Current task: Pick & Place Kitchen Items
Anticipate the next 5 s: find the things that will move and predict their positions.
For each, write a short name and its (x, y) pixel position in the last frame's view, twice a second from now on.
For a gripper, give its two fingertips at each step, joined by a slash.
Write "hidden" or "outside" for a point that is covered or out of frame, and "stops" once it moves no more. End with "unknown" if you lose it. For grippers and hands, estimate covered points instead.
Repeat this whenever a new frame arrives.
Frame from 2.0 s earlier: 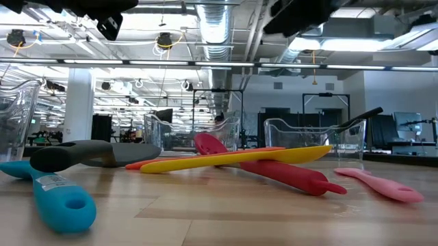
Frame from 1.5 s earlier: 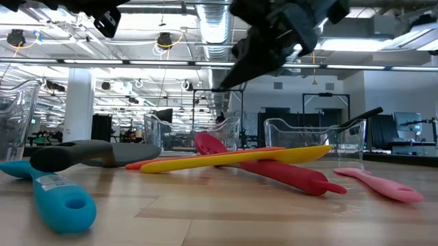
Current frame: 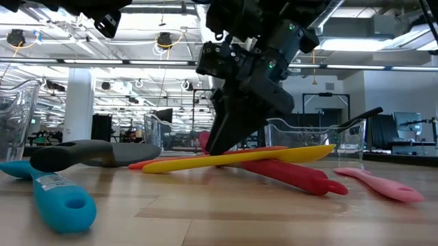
orange spatula: (208, 156) (208, 156) (205, 156) (199, 156) (200, 137) (207, 89) (253, 27) (274, 38) (294, 49) (299, 83) (299, 106)
robot's right gripper: (213, 155)/(208, 151) (222, 158)/(218, 158) (224, 160)/(221, 160) (213, 178)/(211, 177) (212, 166)/(212, 166) (215, 100)/(214, 101) (255, 38)/(254, 38) (277, 40)/(277, 40) (296, 57)/(296, 58) (296, 90)/(297, 90) (298, 112)/(299, 112)

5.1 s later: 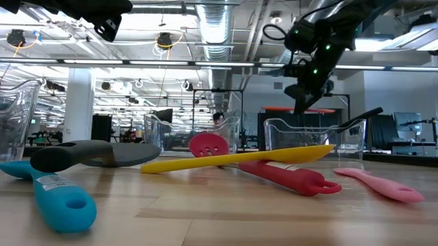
orange spatula: (299, 110) (300, 122) (303, 131) (305, 139) stops
robot's left gripper: (131, 6)/(131, 6) (131, 6)/(131, 6) (131, 6)/(131, 6) (131, 6)/(131, 6) (131, 6)/(131, 6) (131, 6)/(131, 6) (131, 6)/(131, 6) (131, 6)/(131, 6) (131, 5)/(131, 5) (127, 2)/(127, 2) (156, 37)/(156, 37)
robot's right gripper: (295, 115)/(295, 115) (296, 127)/(297, 126) (300, 129)/(301, 128) (294, 130)/(300, 127) (278, 96)/(282, 93) (286, 58)/(286, 58) (286, 43)/(285, 44) (267, 57)/(267, 57) (252, 37)/(252, 37) (240, 67)/(240, 67) (238, 17)/(238, 17)

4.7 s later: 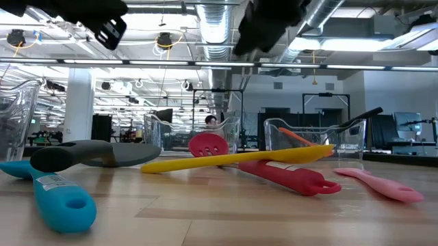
yellow spatula: (239, 158) (239, 158) (239, 158) (239, 158) (239, 158) (239, 158) (239, 158) (239, 158) (237, 109) (235, 61) hidden
robot's left gripper: (127, 10)/(126, 10) (169, 55)/(169, 55) (192, 66)/(192, 66) (205, 101)/(205, 101) (230, 102)/(230, 101) (243, 99)/(241, 94) (243, 140)/(242, 137) (235, 179)/(235, 180) (234, 174)/(234, 174) (241, 73)/(241, 72) (144, 1)/(143, 0)
robot's right gripper: (237, 54)/(237, 54) (248, 1)/(248, 1) outside outside outside outside (301, 2)/(301, 2) (301, 3)/(301, 3) (301, 3)/(301, 3) outside outside

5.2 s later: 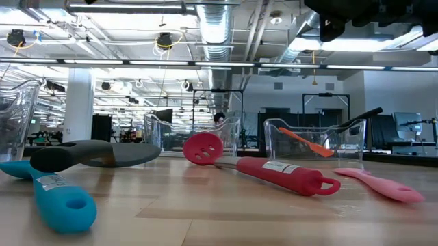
yellow spatula: hidden (24, 37) (10, 57) (6, 82) (6, 108) (6, 134) (4, 148) (4, 155) stops
robot's left gripper: outside outside outside outside outside outside outside outside outside outside (127, 33)/(127, 32)
robot's right gripper: outside (305, 1)/(305, 1) (305, 4)/(305, 4) (306, 6)/(306, 6) (306, 7)/(306, 7) (306, 7)/(306, 7) (306, 8)/(306, 8) (306, 8)/(306, 8) (306, 8)/(306, 8) (303, 11)/(303, 11) (303, 12)/(303, 12)

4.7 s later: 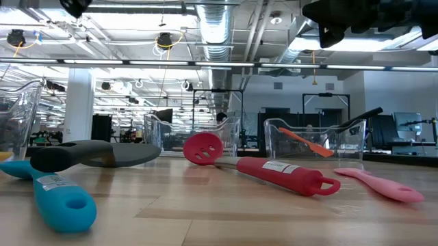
robot's left gripper: outside (136, 43)/(136, 43) (163, 29)/(163, 29) (165, 33)/(165, 32) (165, 33)/(165, 32) (165, 33)/(165, 33) (176, 61)/(176, 61) (162, 69)/(162, 69) (133, 56)/(133, 56) (131, 62)/(131, 62) (132, 67)/(131, 67)
robot's right gripper: (303, 11)/(303, 11) (303, 12)/(303, 12) (303, 11)/(303, 11) (303, 11)/(303, 11) (303, 12)/(303, 12) (303, 12)/(303, 12) (293, 23)/(293, 23) (263, 63)/(263, 63) (226, 102)/(226, 102) (215, 136)/(222, 140) (211, 135)/(221, 141)

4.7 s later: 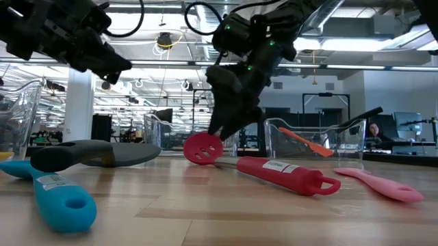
red slotted spoon: (260, 167) (268, 156) (276, 145) (285, 135) (240, 49) (223, 36) (220, 33) (220, 33) (219, 34) (220, 37) (220, 38)
pink spatula: (381, 184) (385, 183) (390, 181) (395, 180) stops
robot's left gripper: (131, 65)/(131, 65) (132, 66)/(132, 66) (132, 66)/(132, 66) (132, 66)/(132, 66) (139, 46)/(138, 46) (149, 28)/(149, 27) (184, 34)/(180, 24) (217, 33)/(215, 18) (233, 38)/(233, 23) (233, 32)/(233, 29) (233, 31)/(233, 29)
robot's right gripper: (209, 133)/(219, 139) (207, 140)/(217, 145) (206, 156)/(209, 157) (204, 109)/(204, 110) (204, 11)/(204, 12) outside outside stops

